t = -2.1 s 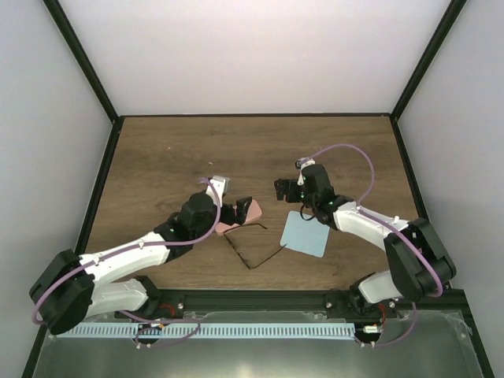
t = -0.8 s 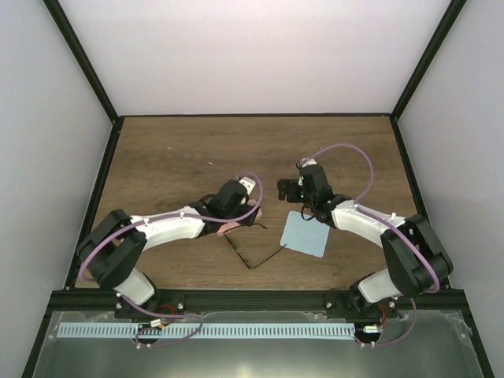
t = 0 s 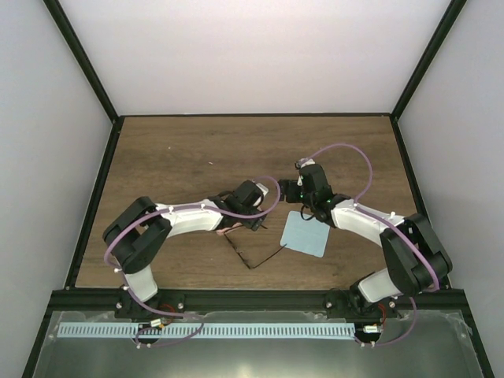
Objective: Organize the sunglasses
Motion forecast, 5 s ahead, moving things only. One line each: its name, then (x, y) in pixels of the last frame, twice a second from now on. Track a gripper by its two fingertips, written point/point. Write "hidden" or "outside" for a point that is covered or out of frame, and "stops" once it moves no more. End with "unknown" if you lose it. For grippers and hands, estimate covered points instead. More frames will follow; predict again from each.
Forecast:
left gripper: (265, 215)/(255, 230) (264, 210)/(256, 226) (263, 205)/(256, 222) (262, 200)/(257, 218) (261, 195)/(257, 214) (260, 191)/(258, 210) (260, 188)/(256, 208) (250, 198)/(246, 218) (247, 201)/(243, 220) (248, 204)/(243, 223) (247, 206)/(243, 224)
right gripper: (279, 182)/(280, 200) (276, 184)/(278, 202) (274, 186)/(275, 204) (272, 188)/(273, 207) (269, 190)/(270, 209) (267, 192)/(268, 211) (262, 192)/(264, 212) (257, 196)/(259, 217) (260, 197)/(263, 219) stops

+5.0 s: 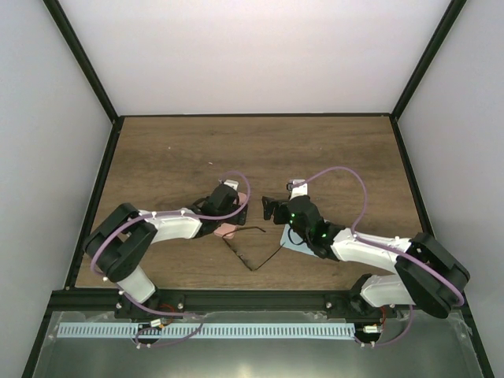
pink glasses case: (231, 215) (230, 215) (231, 207) (234, 197) (235, 200) (238, 193) (242, 194) (242, 194) (242, 195) (243, 195) (246, 196)
left gripper: (247, 206)/(243, 224) (243, 208)/(239, 226) (242, 199)/(236, 217) (244, 189)/(234, 208) (245, 190)/(235, 209) (249, 182)/(246, 197) (244, 177)/(243, 194) (210, 191)/(213, 206) (209, 188)/(212, 205) (211, 189)/(213, 205) (215, 189)/(216, 205)
right gripper: (263, 198)/(265, 219) (265, 198)/(267, 220) (263, 200)/(270, 223) (258, 204)/(270, 226) (251, 207)/(265, 228) (255, 201)/(266, 222) (257, 194)/(263, 215) (234, 188)/(234, 207) (228, 185)/(230, 204) stops

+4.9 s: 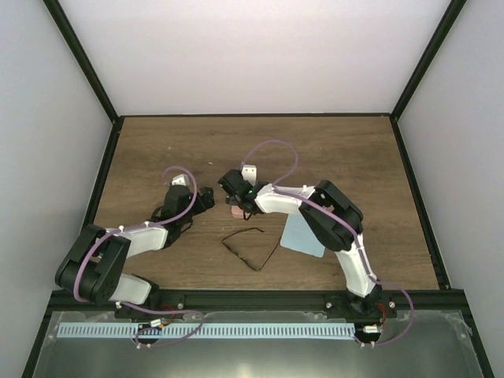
pink glasses case: (243, 195) (258, 199) (265, 199) (265, 198) (264, 199) (266, 200) (268, 199) (267, 200) (262, 200) (259, 196) (258, 194)
left gripper: (212, 189)/(214, 205) (227, 190)/(223, 206) (241, 190)/(232, 207) (253, 190)/(242, 207) (255, 190)/(244, 208) (258, 191)/(247, 208) (260, 191)/(249, 207) (260, 192)/(249, 208) (254, 195)/(244, 209) stops
right gripper: (220, 181)/(228, 202) (245, 191)/(253, 208) (256, 194)/(266, 211) (257, 194)/(272, 212) (257, 194)/(272, 213) (258, 195)/(274, 213) (262, 194)/(276, 211) (262, 194)/(277, 212) (258, 194)/(274, 211) (256, 188)/(271, 203) (255, 184)/(270, 198)

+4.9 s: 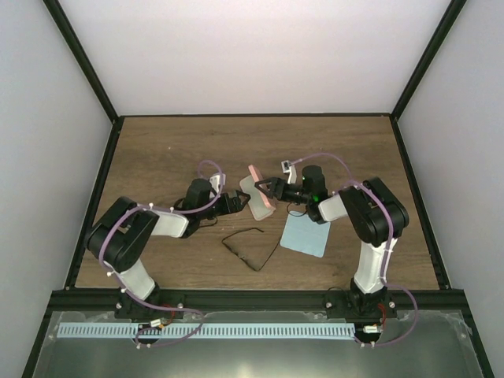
pink glasses case: (257, 194) (261, 194) (264, 194) (264, 194) (264, 194) (264, 191) (265, 185) (260, 175) (250, 174) (243, 177) (237, 179)
left gripper: (250, 196)/(241, 209) (252, 195)/(243, 209) (250, 182)/(245, 196) (252, 182)/(245, 196) (253, 183)/(244, 196) (251, 182)/(242, 196) (247, 180)/(239, 196) (241, 176)/(239, 193) (234, 180)/(235, 197) (229, 186)/(232, 203) (225, 191)/(230, 207)
right gripper: (255, 184)/(270, 198) (256, 184)/(270, 198) (261, 180)/(272, 195) (265, 182)/(276, 198) (269, 185)/(279, 201) (272, 186)/(281, 202) (273, 185)/(283, 202) (274, 186)/(283, 204) (273, 188)/(282, 207) (271, 192)/(281, 211) (271, 198)/(281, 218)

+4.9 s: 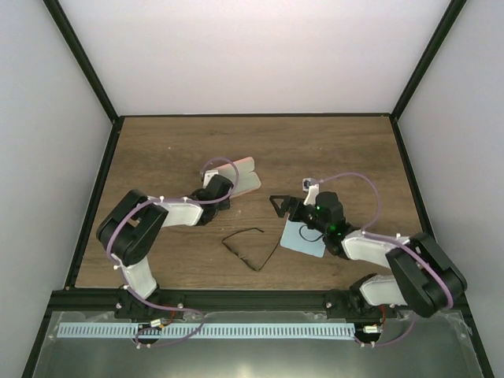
pink glasses case: (237, 179) (236, 179) (236, 179) (236, 181) (242, 187) stops
light blue cleaning cloth: (305, 234) (305, 234) (305, 234) (305, 234) (305, 234) (305, 234) (305, 234) (302, 235) (294, 238) stops
left gripper: (225, 191)/(230, 207) (225, 190)/(229, 207) (224, 190)/(228, 207) (224, 190)/(228, 207) (227, 195)/(228, 212) (227, 196)/(228, 213) (220, 194)/(222, 211) (215, 189)/(218, 208) (214, 187)/(217, 207) (214, 188)/(218, 209) (216, 190)/(219, 210)
right gripper: (270, 197)/(280, 217) (274, 205)/(284, 224) (278, 213)/(288, 232) (282, 220)/(291, 239) (282, 220)/(291, 239) (282, 220)/(291, 239) (280, 227)/(290, 245) (273, 237)/(282, 254) (266, 243)/(275, 258) stops

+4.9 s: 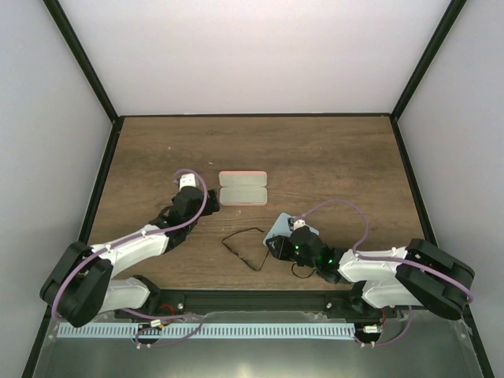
dark thin-framed sunglasses: (247, 248) (247, 249) (248, 246) (250, 239) (270, 215) (302, 201) stops
left gripper: (216, 190)/(219, 210) (216, 190)/(219, 211) (216, 191)/(220, 211) (216, 192)/(220, 212) (219, 193)/(222, 213) (225, 197)/(226, 217) (227, 198)/(227, 217) (234, 202)/(232, 222) (263, 214)/(258, 233) (282, 224)/(273, 242) (289, 232)/(279, 248)
right gripper: (266, 241)/(275, 258) (262, 246)/(271, 261) (262, 244)/(270, 260) (265, 235)/(272, 253) (287, 211)/(291, 231) (318, 197)/(317, 211) (320, 193)/(319, 207) (324, 191)/(322, 207) (317, 206)/(315, 223) (309, 219)/(308, 236) (303, 228)/(304, 244)

